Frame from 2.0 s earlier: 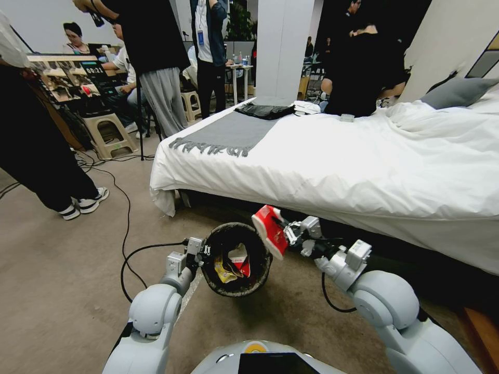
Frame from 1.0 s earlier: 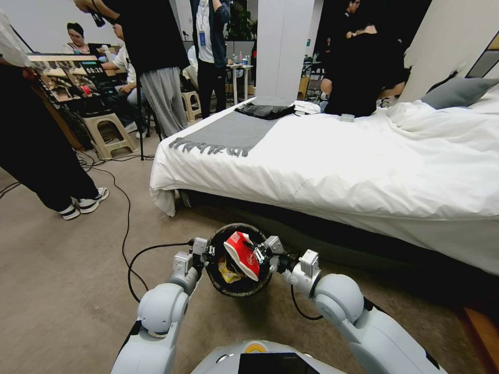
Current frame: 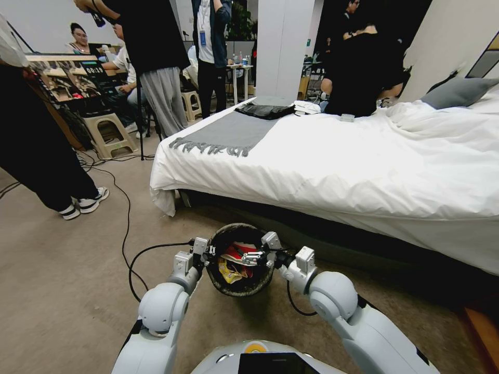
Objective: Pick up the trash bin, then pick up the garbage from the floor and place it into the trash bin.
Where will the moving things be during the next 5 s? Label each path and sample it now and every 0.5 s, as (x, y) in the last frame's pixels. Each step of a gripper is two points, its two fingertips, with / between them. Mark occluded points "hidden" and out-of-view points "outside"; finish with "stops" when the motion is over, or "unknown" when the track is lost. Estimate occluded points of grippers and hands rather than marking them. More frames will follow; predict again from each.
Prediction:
robot's left gripper: (216, 240)/(216, 240) (213, 240)/(213, 240) (206, 240)/(206, 240) stops
robot's right gripper: (256, 230)/(234, 247) (287, 215)/(261, 228) (326, 221)/(296, 227) (345, 238)/(314, 242) (348, 243)/(316, 246) (347, 244)/(315, 247) (346, 246)/(315, 249) stops

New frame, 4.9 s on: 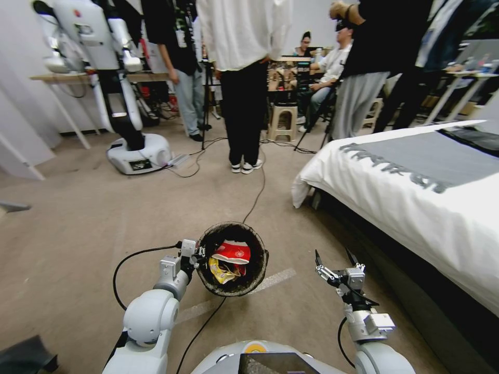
trash bin with black liner: (232, 259) (232, 259) (231, 260) (230, 260) (214, 266) (201, 277) (193, 283) stops
flattened red paper cup: (232, 252) (232, 252) (232, 253) (231, 254) (216, 260) (202, 273) (196, 279) (197, 279) stops
crumpled yellow wrapper: (221, 270) (221, 270) (221, 271) (220, 272) (206, 279) (192, 293) (186, 300) (187, 300) (186, 299) (185, 298) (186, 295)
robot's left gripper: (205, 240)/(206, 240) (205, 240)/(205, 240) (205, 240)/(205, 240) (204, 241)/(204, 241) (186, 251)/(186, 251) (181, 255)/(182, 255) (167, 275)/(168, 275) (170, 280)/(171, 280) (173, 279)/(174, 279) (172, 276)/(185, 276) (165, 277)/(190, 275)

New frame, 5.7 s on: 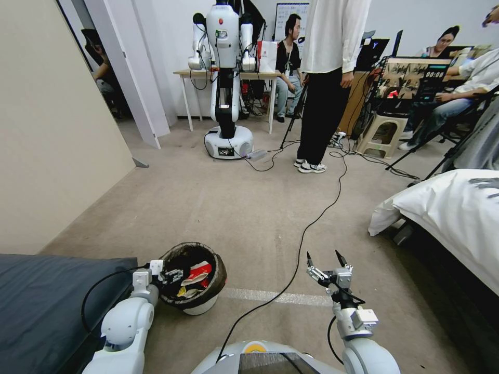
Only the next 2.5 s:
robot's left gripper: (156, 269)/(181, 267) (156, 254)/(182, 252) (158, 244)/(187, 243) (156, 246)/(187, 244) (152, 250)/(183, 248) (152, 250)/(183, 247)
robot's right gripper: (335, 252)/(306, 254) (339, 251)/(309, 252) (351, 253)/(318, 249) (353, 250)/(320, 246) stops

